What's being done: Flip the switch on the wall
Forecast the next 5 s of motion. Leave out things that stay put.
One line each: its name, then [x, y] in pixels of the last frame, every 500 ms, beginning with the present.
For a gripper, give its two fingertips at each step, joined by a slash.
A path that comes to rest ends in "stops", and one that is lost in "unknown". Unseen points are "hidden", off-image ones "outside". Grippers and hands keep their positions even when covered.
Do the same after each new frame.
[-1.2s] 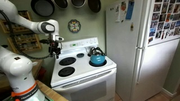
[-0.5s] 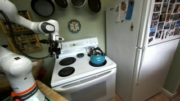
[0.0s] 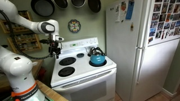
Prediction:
gripper: [58, 59]/[52, 57] [58, 53]/[51, 52] [55, 47]/[49, 45] [51, 43]/[44, 40] [48, 43]/[41, 39] [48, 42]/[41, 39] [48, 38]/[42, 34] [49, 35]/[47, 33] [48, 34]/[48, 34] stops

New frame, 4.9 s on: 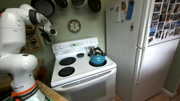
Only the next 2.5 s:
gripper: [47, 34]/[47, 34] [47, 34]/[47, 34] [47, 33]/[47, 33] [47, 32]/[47, 32] [45, 33]/[44, 32] [48, 39]/[44, 36]

